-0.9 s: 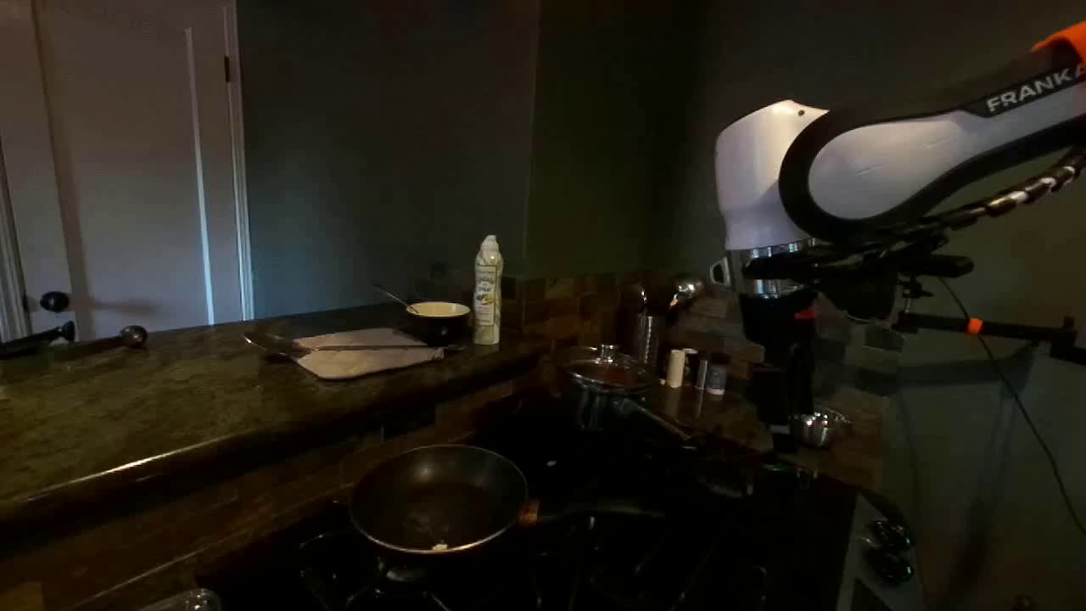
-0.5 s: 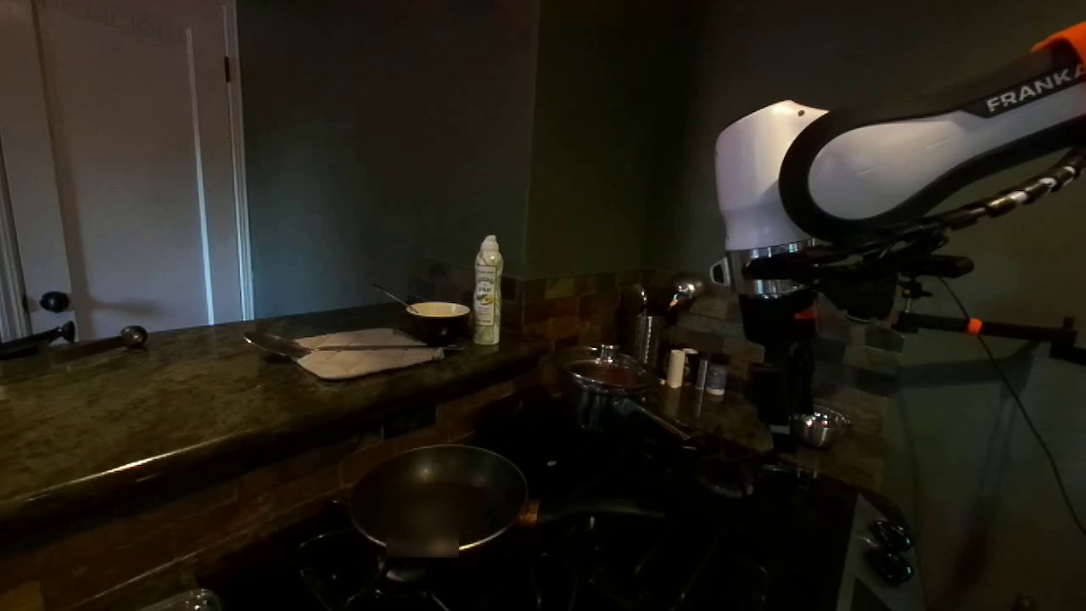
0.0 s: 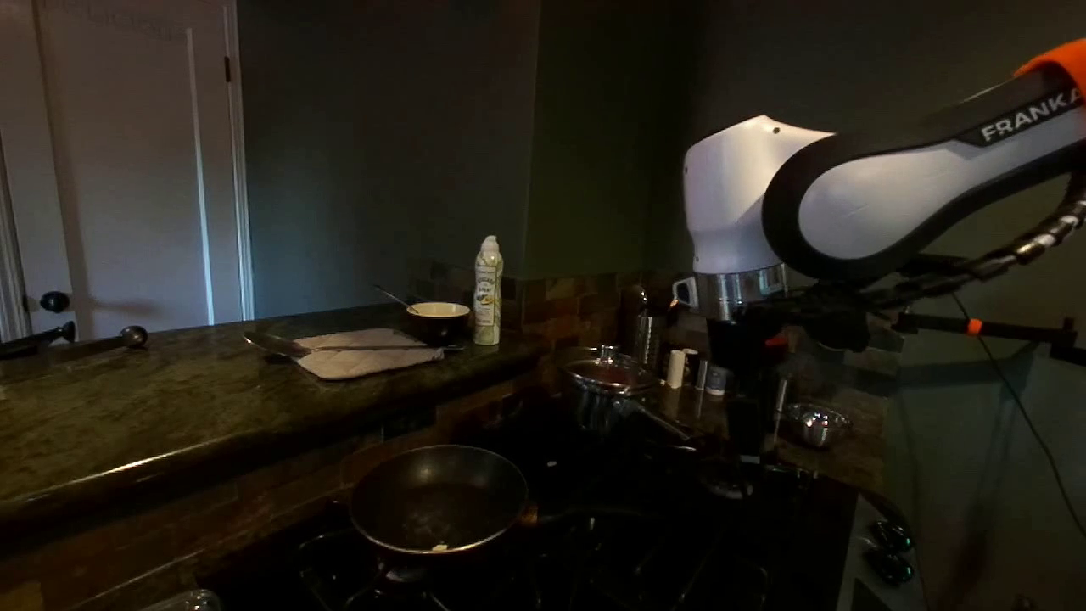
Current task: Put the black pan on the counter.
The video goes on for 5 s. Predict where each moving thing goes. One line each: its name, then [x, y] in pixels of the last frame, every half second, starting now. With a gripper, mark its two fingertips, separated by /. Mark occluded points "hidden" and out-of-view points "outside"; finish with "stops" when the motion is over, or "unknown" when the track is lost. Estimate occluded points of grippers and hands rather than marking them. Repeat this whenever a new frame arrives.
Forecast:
black frying pan: [465, 504] [465, 504] [465, 504] [465, 504] [465, 504] [465, 504] [465, 504] [464, 502] [455, 502] [432, 482] [389, 463]
gripper: [766, 430]/[758, 474] [681, 415]/[681, 467] [645, 409]/[641, 457] [602, 458]/[601, 506] [595, 484]/[596, 536] [566, 500]/[565, 554] [545, 514]/[539, 561] [536, 531]/[533, 547] [522, 547]/[522, 548] [509, 529]/[509, 529] [477, 502]/[477, 502]

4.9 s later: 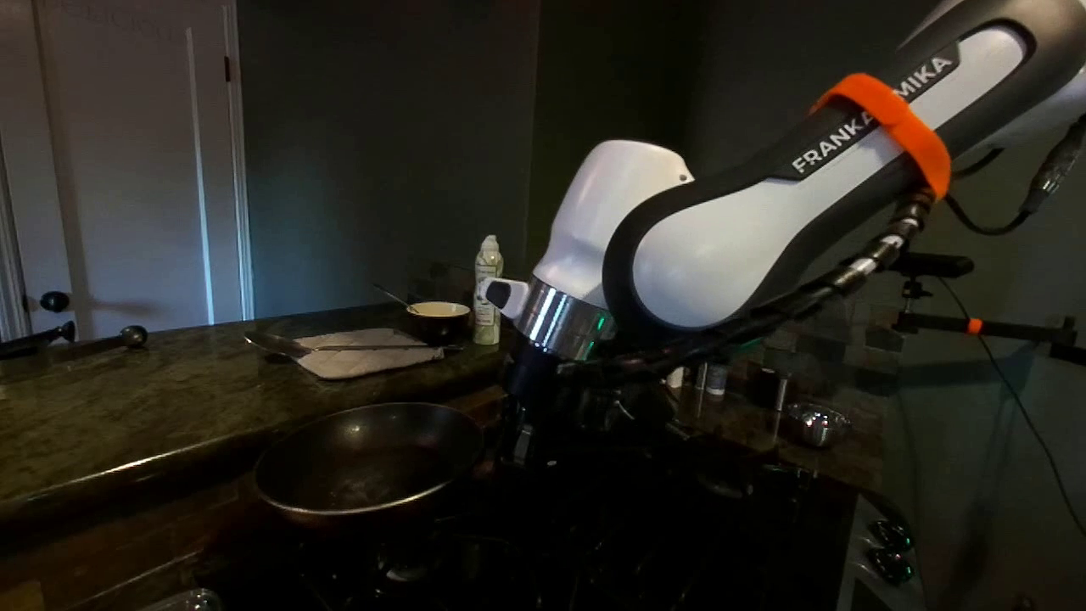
black frying pan: [399, 465] [322, 452] [308, 370] [238, 328] [229, 313] [218, 314] [210, 325] [204, 341] [192, 359] [179, 378] [175, 383]
gripper: [488, 509]/[488, 509] [419, 489]/[419, 489] [393, 420]/[393, 420] [322, 378]/[322, 378] [307, 369]/[307, 369] [292, 365]/[292, 365] [272, 371]/[272, 371] [263, 392]/[263, 392] [232, 414]/[232, 414] [236, 411]/[227, 415] [261, 384]/[212, 407]

